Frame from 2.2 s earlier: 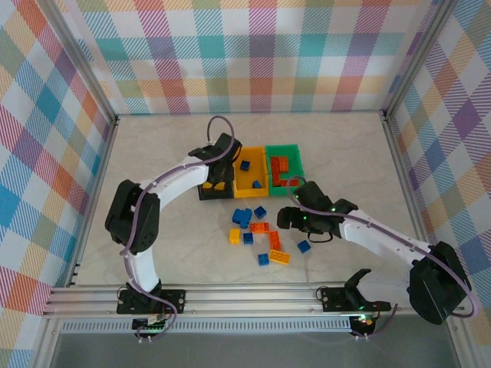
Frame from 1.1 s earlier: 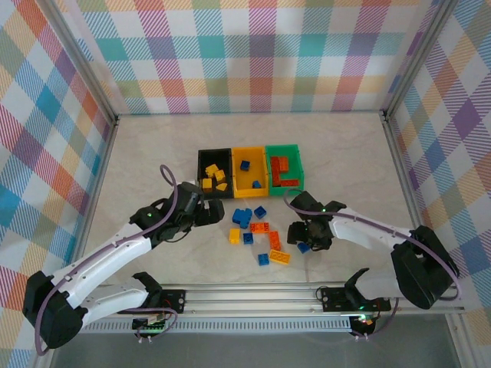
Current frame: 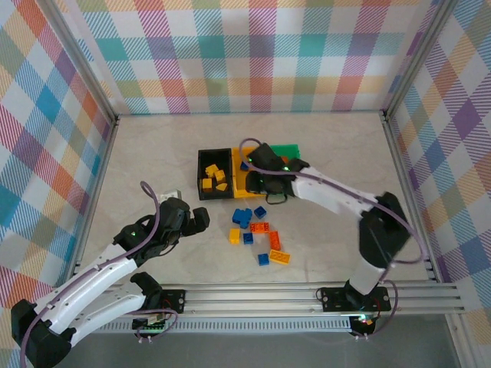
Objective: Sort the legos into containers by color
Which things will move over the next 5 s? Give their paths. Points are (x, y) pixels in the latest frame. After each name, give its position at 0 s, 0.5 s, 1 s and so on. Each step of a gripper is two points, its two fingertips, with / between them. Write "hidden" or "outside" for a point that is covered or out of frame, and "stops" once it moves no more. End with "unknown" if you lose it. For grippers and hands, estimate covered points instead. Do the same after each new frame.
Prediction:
small yellow brick: (234, 235) (234, 235) (234, 235) hidden hidden hidden hidden hidden hidden (217, 169) (217, 169)
robot's left gripper: (175, 221)/(202, 214) (174, 226)/(201, 218) (188, 225)/(212, 220) (223, 232)/(242, 235) (227, 235)/(236, 237) (214, 202)/(222, 202) (209, 169)/(217, 168) (205, 164)/(227, 160) (198, 203)/(225, 200) (190, 215)/(217, 210) (189, 216)/(216, 211)
robot's right gripper: (252, 184)/(263, 185) (238, 165)/(255, 165) (246, 167)/(268, 169) (265, 196)/(288, 199) (268, 197)/(291, 200) (271, 200)/(294, 203) (276, 205)/(299, 209) (274, 214)/(298, 218) (270, 250)/(294, 249) (267, 256)/(285, 250) (274, 267)/(287, 260)

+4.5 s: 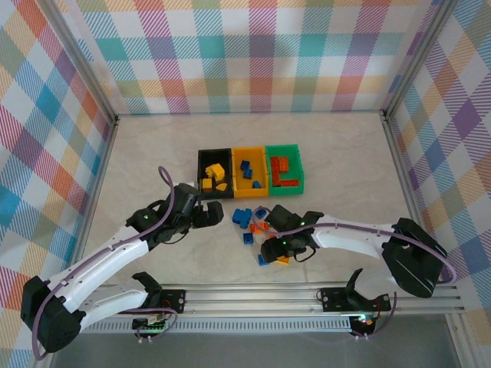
long yellow brick: (279, 257) hidden hidden hidden hidden hidden (221, 170) stops
robot's left gripper: (190, 214)/(217, 210) (189, 216)/(216, 211) (185, 216)/(213, 212) (169, 220)/(197, 213) (164, 225)/(192, 217) (169, 224)/(197, 218) (207, 227)/(231, 228) (212, 220)/(238, 222) (198, 224)/(226, 224) stops
robot's right gripper: (267, 256)/(285, 250) (274, 266)/(287, 260) (277, 262)/(286, 259) (232, 207)/(240, 204) (209, 181)/(218, 178) (205, 180)/(225, 175) (247, 210)/(269, 207) (270, 235)/(292, 233) (271, 247)/(289, 242) (275, 244)/(284, 242) (279, 197)/(288, 197)

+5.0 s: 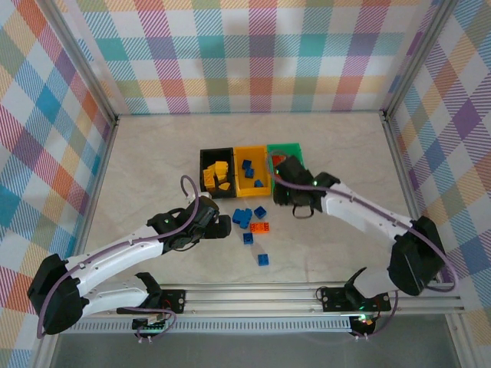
small blue brick: (248, 238) (248, 238) (248, 238) hidden hidden hidden hidden (254, 179) stops
robot's left gripper: (197, 224)/(225, 223) (198, 225)/(225, 224) (212, 229)/(236, 232) (238, 233)/(254, 238) (240, 235)/(249, 238) (236, 209)/(244, 211) (246, 165)/(256, 165) (241, 161)/(267, 162) (205, 198)/(233, 197) (189, 218)/(216, 214) (185, 220)/(213, 215)
robot's right gripper: (279, 195)/(288, 195) (272, 162)/(287, 164) (268, 174)/(290, 177) (280, 191)/(302, 194) (281, 192)/(303, 196) (284, 199)/(306, 203) (283, 202)/(305, 206) (271, 211)/(295, 213) (255, 262)/(276, 256) (261, 264)/(274, 259) (261, 260)/(273, 256)

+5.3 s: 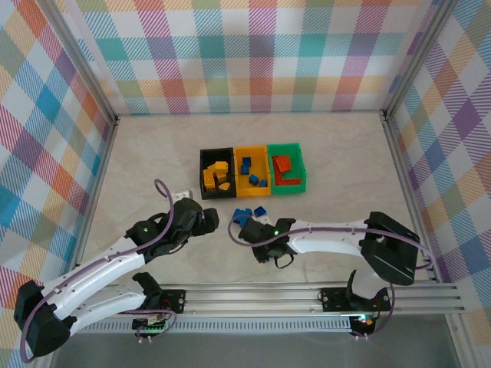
long red brick: hidden (259, 228) (259, 228) (259, 228) (259, 228) (259, 228) (259, 228) hidden hidden (285, 172) (288, 175)
long blue brick: (245, 219) (245, 219) (245, 219) (245, 219) hidden (236, 220) stops
robot's left gripper: (184, 220)/(212, 214) (181, 223)/(209, 217) (183, 227)/(210, 222) (221, 221)/(242, 225) (225, 212)/(243, 216) (207, 218)/(233, 220) (198, 219)/(226, 219) (184, 217)/(212, 214) (179, 218)/(208, 215) (179, 224)/(208, 221) (178, 224)/(207, 220)
robot's right gripper: (261, 252)/(270, 248) (244, 173)/(253, 172) (236, 162)/(258, 162) (259, 183)/(283, 185) (269, 198)/(292, 200) (259, 222)/(283, 220) (247, 228)/(271, 224) (253, 230)/(269, 228) (263, 194)/(280, 194) (276, 160)/(292, 165) (265, 165)/(287, 171)

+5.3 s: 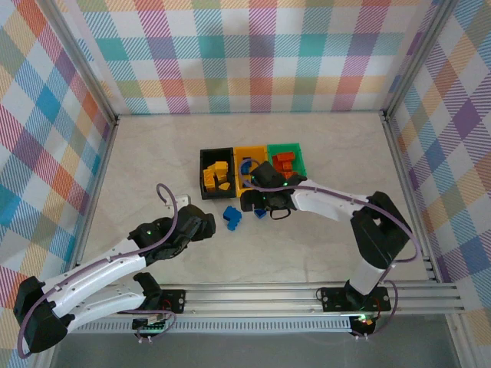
small blue brick: (260, 212) (261, 212) (261, 212) (261, 212) hidden hidden hidden hidden (249, 176) stops
rounded blue brick: (229, 213) (229, 213) (229, 213) (229, 213) (229, 213) (229, 213) hidden hidden hidden (220, 206) (220, 206)
robot's left gripper: (178, 224)/(207, 219) (178, 227)/(206, 222) (179, 227)/(208, 223) (182, 228)/(210, 224) (184, 229)/(212, 225) (184, 229)/(212, 226) (186, 229)/(214, 226) (206, 227)/(226, 228) (227, 223)/(237, 226) (213, 212)/(236, 215) (175, 226)/(203, 224)
robot's right gripper: (247, 203)/(270, 201) (254, 212)/(268, 209) (252, 201)/(263, 199) (244, 185)/(263, 183) (255, 211)/(272, 209) (256, 209)/(264, 208) (242, 167)/(253, 166) (245, 166)/(267, 165) (260, 180)/(283, 181) (253, 191)/(277, 191) (231, 215)/(257, 213)

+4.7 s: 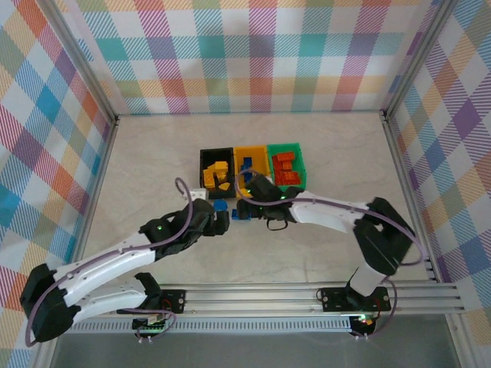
long blue brick: (242, 215) (242, 215) hidden hidden (256, 166) (256, 166) (256, 166) (256, 166) hidden hidden (256, 166)
rounded blue brick: (220, 206) (220, 206) (220, 206) (220, 206) (220, 206) hidden hidden hidden hidden (250, 174) (250, 174)
robot's left gripper: (195, 215)/(223, 215) (171, 227)/(200, 224) (169, 228)/(198, 224) (168, 228)/(197, 224) (164, 231)/(193, 227) (161, 228)/(190, 222) (161, 228)/(190, 222) (161, 228)/(190, 222) (164, 226)/(193, 220) (159, 218)/(189, 211) (142, 187)/(171, 176)
robot's right gripper: (243, 210)/(268, 208) (229, 211)/(254, 210) (241, 215)/(256, 214) (240, 175)/(256, 175) (229, 166)/(254, 165) (213, 206)/(238, 203) (210, 204)/(229, 203) (224, 213)/(236, 212) (240, 170)/(253, 170) (243, 158)/(270, 158) (273, 174)/(301, 177)

